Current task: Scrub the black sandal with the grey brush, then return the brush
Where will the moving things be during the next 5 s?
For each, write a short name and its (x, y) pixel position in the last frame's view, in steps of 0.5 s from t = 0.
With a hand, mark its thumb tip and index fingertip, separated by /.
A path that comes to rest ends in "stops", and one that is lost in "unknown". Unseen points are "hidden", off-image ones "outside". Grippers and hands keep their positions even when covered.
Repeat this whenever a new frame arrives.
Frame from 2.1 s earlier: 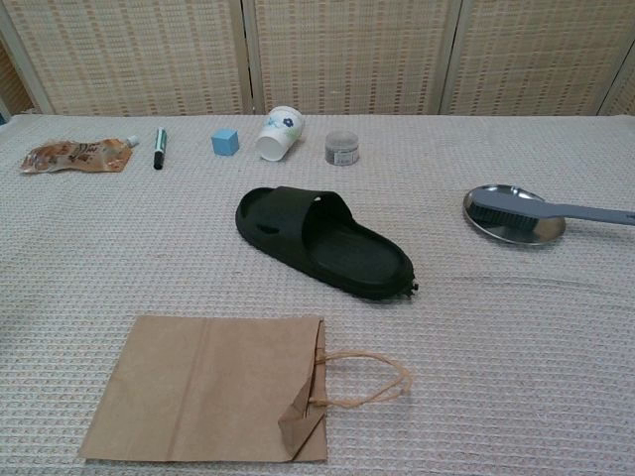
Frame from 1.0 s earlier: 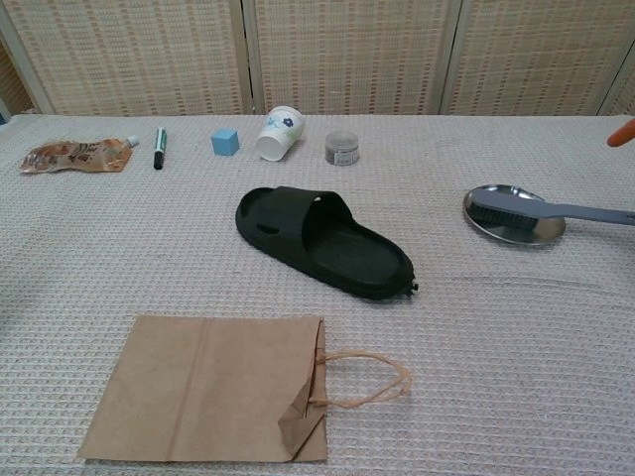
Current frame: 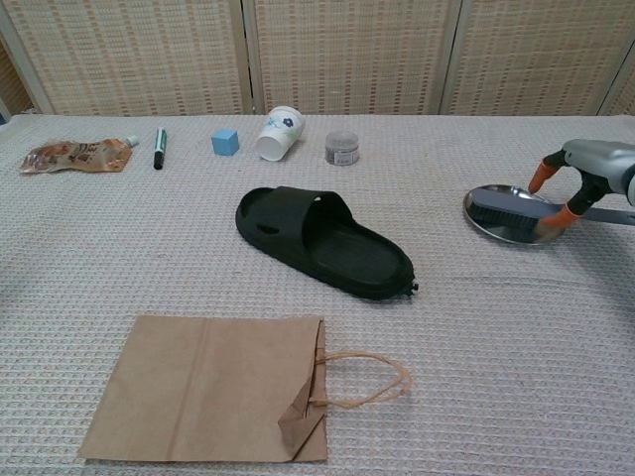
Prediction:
grey brush: (544, 209) (544, 209) (542, 211) (538, 213) (537, 211) (541, 202) (541, 183) (532, 175) (473, 189) (443, 192) (411, 191)
left robot hand: outside outside outside outside outside outside (49, 231)/(109, 164) (175, 202)/(222, 150) (216, 232)/(262, 184) (230, 244)/(277, 199) (232, 247)/(281, 204)
right robot hand: (542, 221)/(531, 190) (528, 222)/(520, 194) (521, 226)/(515, 196) (514, 228)/(509, 196) (510, 223)/(506, 191) (514, 213)/(511, 182) (517, 195)/(510, 164) (503, 188)/(491, 160) (450, 203)/(436, 174) (421, 206)/(407, 177) (390, 205)/(378, 175)

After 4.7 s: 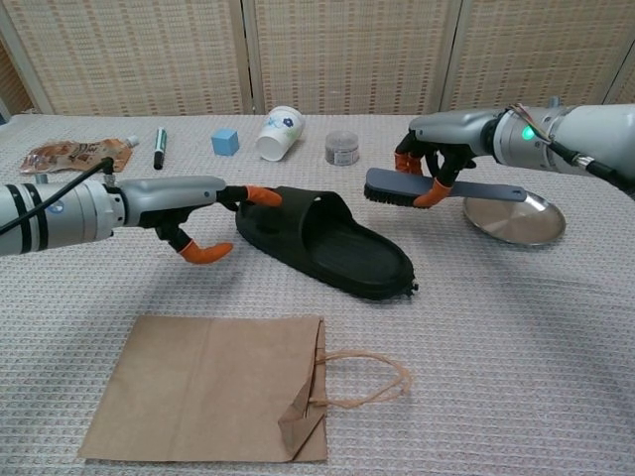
grey brush: (437, 188) (394, 192) (388, 199) (378, 200) (375, 200) (372, 199) (375, 204) (380, 193) (409, 120) (513, 143) (553, 189)
black sandal: (324, 242) (324, 242) (326, 244) (325, 245) (322, 247) (321, 250) (321, 256) (325, 263) stops
left robot hand: (231, 246)/(280, 201) (232, 248)/(282, 205) (232, 245)/(281, 203) (231, 244)/(280, 201) (232, 243)/(281, 201) (236, 244)/(285, 202) (236, 243)/(286, 200) (234, 242)/(284, 200) (220, 221)/(269, 176) (100, 205)/(149, 144) outside
right robot hand: (416, 203)/(402, 174) (373, 206)/(362, 177) (368, 212)/(357, 181) (358, 213)/(349, 182) (354, 214)/(346, 183) (352, 212)/(343, 182) (357, 218)/(348, 189) (361, 208)/(351, 179) (385, 137)/(376, 106) (488, 159)/(477, 129) (528, 208)/(514, 177)

